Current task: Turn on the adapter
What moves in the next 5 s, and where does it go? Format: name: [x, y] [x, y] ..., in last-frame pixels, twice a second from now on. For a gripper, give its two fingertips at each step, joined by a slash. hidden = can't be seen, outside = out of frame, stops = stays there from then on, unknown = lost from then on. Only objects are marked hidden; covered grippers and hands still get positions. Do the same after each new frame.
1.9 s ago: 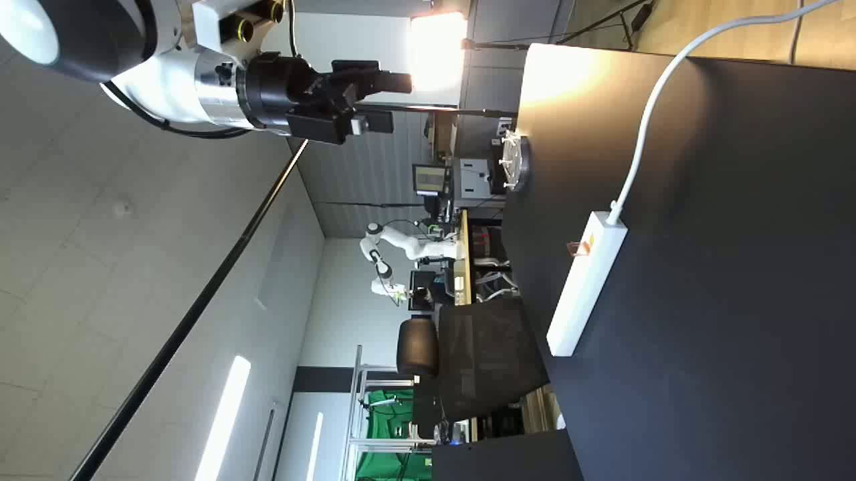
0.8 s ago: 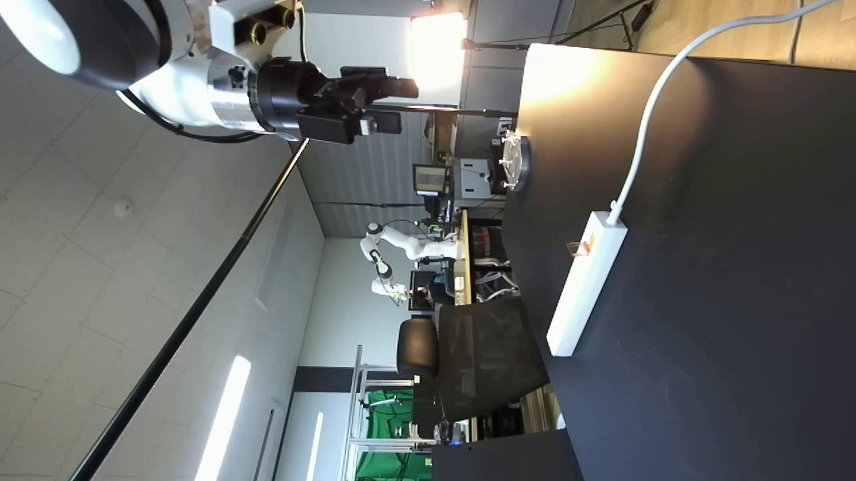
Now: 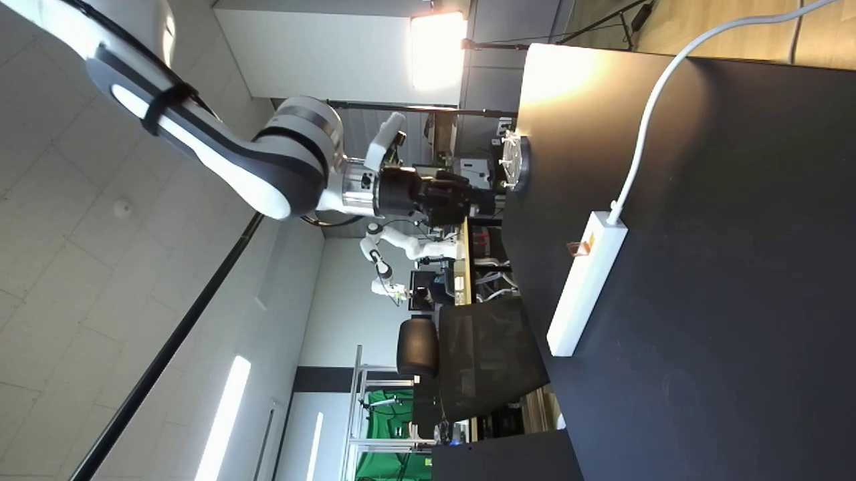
black robot gripper: [495, 199]/[492, 206] [516, 232]/[514, 231] [518, 235]/[515, 234] [518, 235]/[515, 234] [518, 235]/[516, 234] [527, 233]/[524, 231] [548, 228]/[545, 227] [567, 230]/[564, 228] [579, 239]/[577, 236] [589, 244]/[586, 241] [591, 246]/[588, 243]

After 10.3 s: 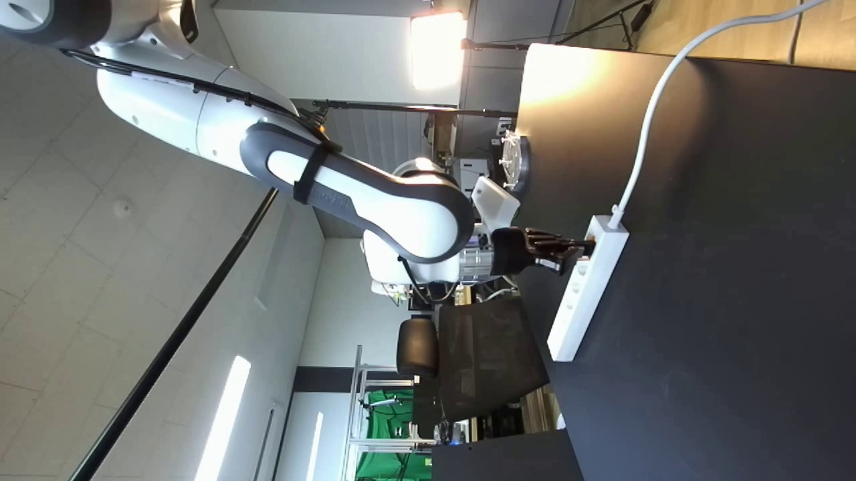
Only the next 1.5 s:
black robot gripper: [595, 249]/[594, 244] [591, 254]/[590, 249] [563, 267]/[560, 259] [530, 273]/[523, 261]

